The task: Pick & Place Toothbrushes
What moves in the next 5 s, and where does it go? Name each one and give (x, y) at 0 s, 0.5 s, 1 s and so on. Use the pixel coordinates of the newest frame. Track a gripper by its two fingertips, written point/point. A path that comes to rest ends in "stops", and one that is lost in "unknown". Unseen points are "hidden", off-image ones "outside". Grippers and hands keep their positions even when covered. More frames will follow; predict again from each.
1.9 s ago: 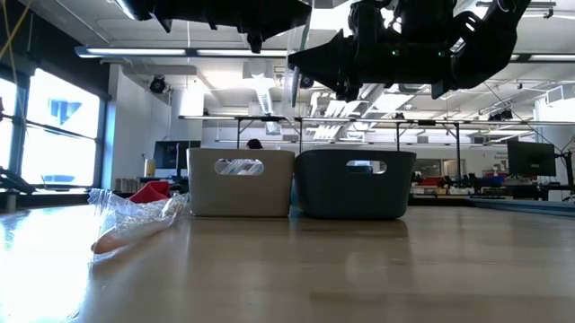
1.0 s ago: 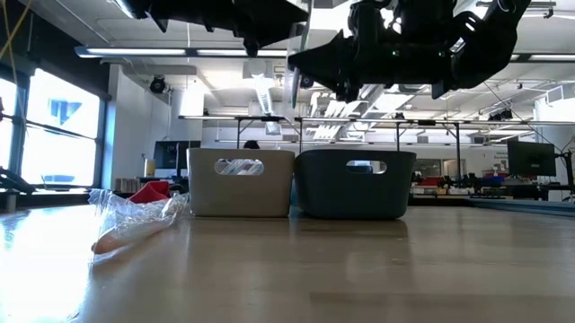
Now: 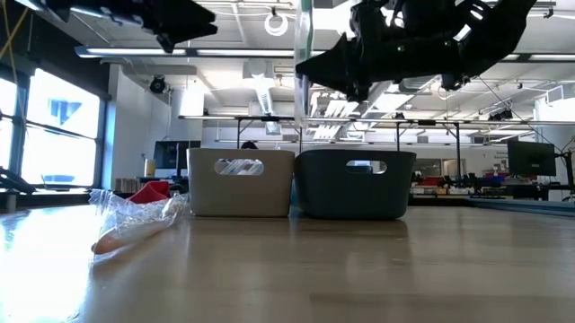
wrapped teal toothbrush: (304, 60) (310, 93) (323, 135) (331, 151) hidden hidden hidden hidden hidden hidden hidden
robot's left gripper: (221, 29)/(220, 18) (179, 41)/(175, 30) (178, 49)/(173, 38) (178, 49)/(173, 38) (178, 50)/(173, 39) (177, 53)/(173, 42) (176, 57)/(172, 47) stops
robot's right gripper: (297, 69)/(298, 72) (304, 95)/(305, 97) (321, 142)/(324, 144) (328, 152)/(330, 156) (325, 149)/(332, 160) (333, 105)/(337, 115) (351, 72)/(352, 78) (349, 57)/(350, 62) (364, 37)/(363, 40) (384, 33)/(384, 35) (400, 30)/(399, 32)

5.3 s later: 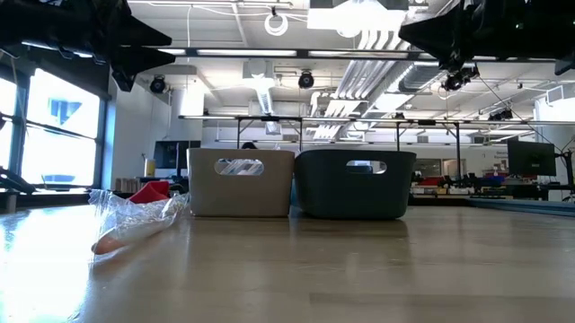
beige basket: (241, 182) (241, 182) (241, 182) (241, 182) (241, 182) (241, 182) (241, 182) (241, 182) (241, 182) (241, 182) (272, 183)
dark green basket: (354, 184) (354, 184) (354, 184) (354, 184) (354, 184) (354, 184) (354, 184) (354, 184) (354, 184) (354, 184) (381, 184)
robot's left gripper: (176, 58)/(173, 43) (184, 55)/(182, 36) (210, 62)/(208, 39) (219, 67)/(221, 37) (164, 129)/(184, 106) (114, 195)/(139, 188) (127, 202)/(152, 195) (123, 216)/(148, 210) (118, 227)/(143, 220) (130, 224)/(154, 217) (133, 224)/(151, 218)

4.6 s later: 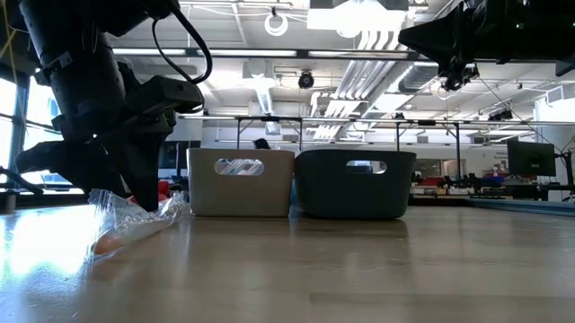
wrapped green toothbrush: (138, 212) (134, 212) (135, 210) (156, 195) (199, 160) (273, 97) (319, 55) (322, 49) stops
beige basket: (241, 182) (279, 183) (310, 183) stops
dark green basket: (354, 184) (387, 184) (414, 185) stops
robot's left gripper: (130, 224)/(154, 217) (135, 223)/(148, 219) (102, 225)/(106, 224) (54, 224)/(56, 222) (192, 172)/(193, 168) (299, 83)/(300, 80) (323, 70)/(324, 67) stops
robot's right gripper: (399, 35)/(398, 37) (399, 35)/(398, 37) (399, 36)/(398, 38) (399, 36)/(398, 39) (399, 36)/(398, 39) (400, 33)/(399, 36) (404, 24)/(402, 27) (386, 20)/(378, 35) (349, 10)/(337, 33) (315, 18)/(308, 37) (312, 26)/(311, 28)

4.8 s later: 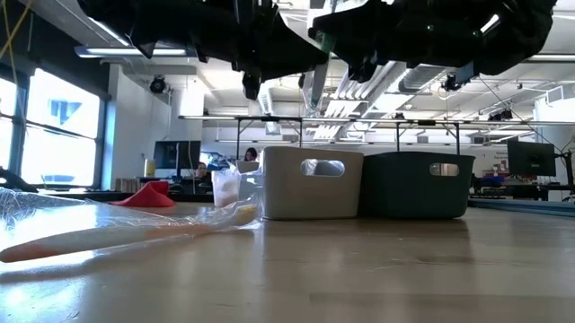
wrapped green toothbrush: (323, 51) (322, 52) (322, 54) (322, 57) (332, 66) (374, 102) (377, 99) (385, 125) (390, 150) (396, 169) hidden
robot's left gripper: (325, 65)/(325, 63) (324, 66)/(325, 63) (322, 73)/(325, 65) (318, 82)/(326, 62) (297, 77)/(301, 53) (286, 92)/(290, 69) (283, 96)/(288, 73) (284, 95)/(288, 73) (283, 96)/(289, 74) (283, 96)/(289, 75) (280, 99)/(290, 81)
robot's right gripper: (313, 23)/(310, 32) (312, 25)/(311, 27) (312, 25)/(311, 27) (312, 30)/(311, 31) (316, 49)/(316, 50) (359, 96)/(359, 96) (361, 97)/(362, 98) (370, 111)/(371, 112) (368, 145)/(369, 146) (374, 153)/(380, 156) (368, 127)/(373, 130)

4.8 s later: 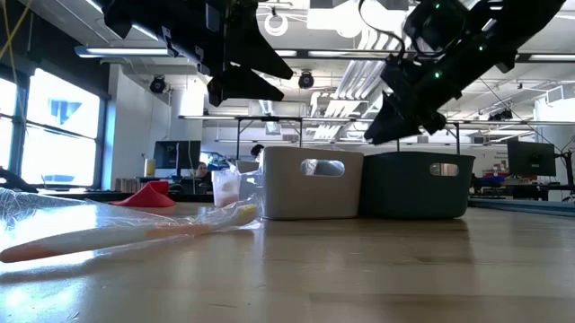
robot's left gripper: (282, 98)/(290, 79) (263, 108)/(274, 99) (261, 115)/(265, 113) (251, 133)/(252, 132) (250, 134)/(251, 134) (252, 135)/(252, 135) (259, 130)/(259, 130) (238, 111)/(238, 111) (184, 79)/(183, 78) (159, 78)/(158, 78) (151, 106)/(151, 105)
robot's right gripper: (366, 140)/(374, 145) (369, 122)/(369, 122) (366, 117)/(366, 117) (364, 114)/(364, 114) (364, 114)/(364, 114) (364, 114)/(364, 114) (362, 111)/(362, 111) (363, 114)/(363, 114) (363, 113)/(363, 113) (363, 113)/(363, 113) (384, 135)/(384, 135)

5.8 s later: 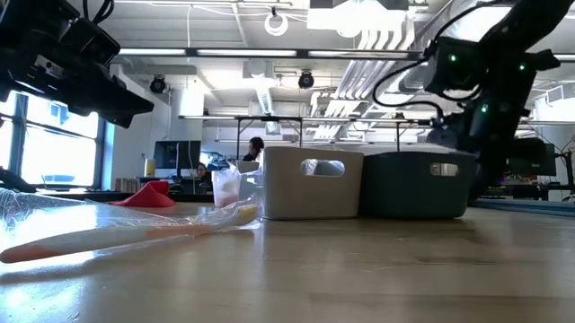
beige basket: (312, 183) (285, 183) (241, 182) (205, 181) (189, 181) stops
dark green basket: (416, 185) (394, 184) (358, 183) (325, 183) (308, 182) stops
robot's left gripper: (151, 106)/(151, 106) (151, 106)/(151, 106) (151, 107)/(150, 107) (154, 109)/(154, 108) (161, 114)/(161, 114) (151, 148)/(151, 147) (143, 160)/(143, 160) (148, 168)/(148, 168) (153, 172)/(153, 172) (161, 175)/(161, 175) (161, 179)/(161, 179)
robot's right gripper: (467, 200)/(467, 200) (415, 204)/(415, 204) (391, 191)/(391, 191) (362, 205)/(362, 206) (360, 199)/(360, 199) (353, 154)/(353, 154) (356, 137)/(356, 138) stops

